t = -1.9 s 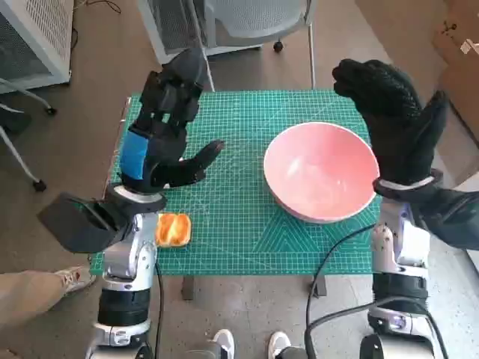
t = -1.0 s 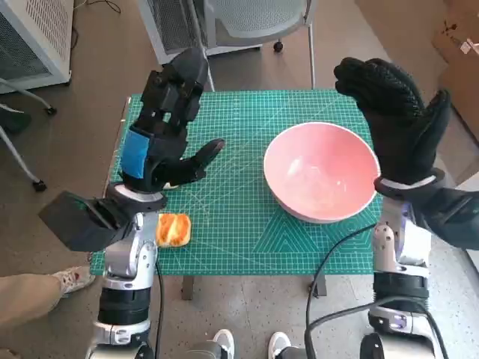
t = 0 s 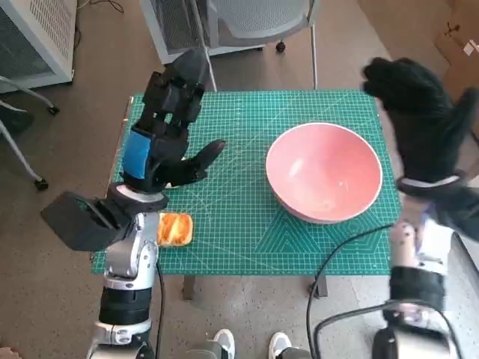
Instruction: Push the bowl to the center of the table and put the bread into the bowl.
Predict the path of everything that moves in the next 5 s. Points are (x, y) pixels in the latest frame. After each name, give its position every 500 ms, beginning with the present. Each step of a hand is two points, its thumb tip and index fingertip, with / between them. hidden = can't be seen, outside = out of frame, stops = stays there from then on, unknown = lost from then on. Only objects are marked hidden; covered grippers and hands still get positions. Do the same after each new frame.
pink bowl: (321, 173) (321, 173) (321, 173) (321, 173) (294, 179) (278, 181) (264, 183) stops
hand on the left: (224, 142)/(201, 49) (221, 141)/(198, 48) (219, 141)/(195, 48) (215, 142)/(186, 52) (209, 145)/(177, 55) (200, 150)/(167, 61) (191, 153)/(157, 66) (190, 151)/(152, 65) (193, 152)/(157, 66) (192, 165)/(168, 70) (156, 221)/(172, 135)
hand on the right: (472, 91)/(399, 61) (477, 109)/(438, 81) (478, 124)/(439, 109) (437, 139)/(400, 132) (391, 139)/(358, 137) (371, 126)/(337, 124) (355, 114)/(320, 114) (372, 102)/(334, 99) (434, 75)/(377, 55) (478, 85)/(384, 43) (478, 91)/(385, 43)

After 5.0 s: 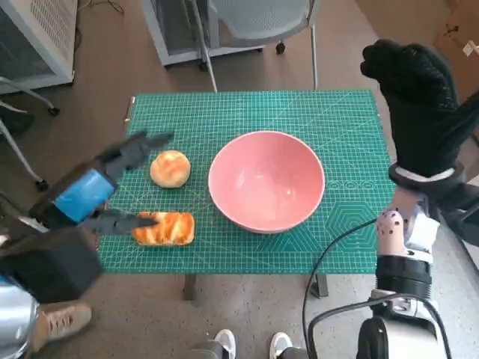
long striped bread: (161, 230) (161, 230) (161, 230) (161, 230) (161, 226) (162, 220) (171, 193) (217, 159) (258, 149) (273, 159) (264, 190)
hand on the left: (156, 221)/(172, 135) (153, 252)/(177, 180) (150, 253)/(176, 193) (157, 252)/(178, 199) (165, 247)/(180, 201) (165, 239)/(181, 201) (168, 214)/(196, 173) (207, 180)/(243, 139) (245, 167)/(285, 129) (263, 177)/(298, 139) (262, 185)/(295, 131)
hand on the right: (478, 91)/(385, 43) (472, 91)/(373, 50) (475, 91)/(375, 51) (477, 93)/(375, 52) (475, 98)/(373, 57) (476, 100)/(373, 58) (475, 99)/(372, 58) (476, 100)/(374, 60) (478, 106)/(380, 62) (478, 114)/(391, 65) (478, 117)/(393, 67)

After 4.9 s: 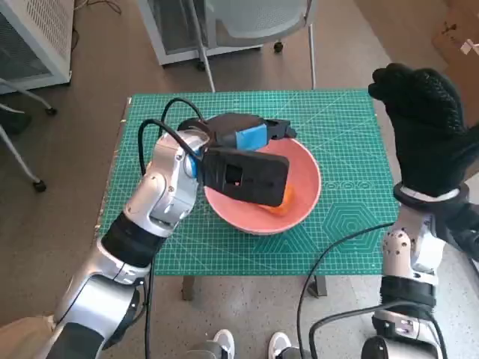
round bread bun: hidden hidden (168, 169) (168, 169) (168, 169) (168, 169) (168, 169) hidden (174, 140) (202, 136) (242, 158)
hand on the left: (264, 184)/(295, 135) (255, 187)/(298, 119) (204, 167)/(228, 87) (160, 165)/(178, 81) (164, 175)/(181, 103) (168, 184)/(183, 126) (172, 190)/(186, 146) (172, 178)/(186, 147) (172, 157)/(194, 126) (190, 154)/(223, 120) (230, 174)/(265, 143)
hand on the right: (478, 117)/(395, 67) (478, 114)/(386, 67) (478, 116)/(391, 69) (478, 117)/(389, 70) (478, 116)/(389, 69) (478, 115)/(388, 69) (478, 115)/(388, 68) (478, 115)/(389, 69) (478, 116)/(390, 70) (478, 117)/(390, 71) (478, 121)/(388, 76)

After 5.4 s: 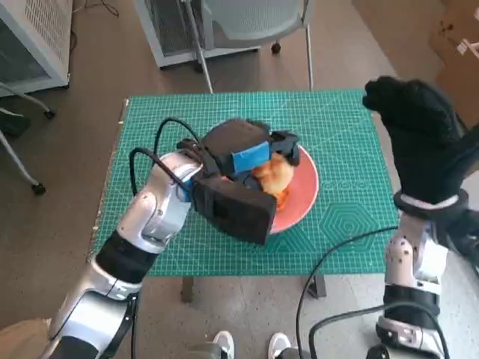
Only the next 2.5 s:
round bread bun: (272, 174) (263, 183) (253, 202) (251, 211) stops
hand on the left: (260, 189)/(296, 160) (259, 193)/(294, 146) (258, 183)/(293, 116) (240, 154)/(250, 64) (207, 127)/(192, 19) (192, 122)/(171, 9)
hand on the right: (478, 123)/(387, 79) (478, 124)/(390, 77) (478, 124)/(391, 75) (478, 111)/(393, 61) (477, 84)/(384, 41) (468, 67)/(370, 32)

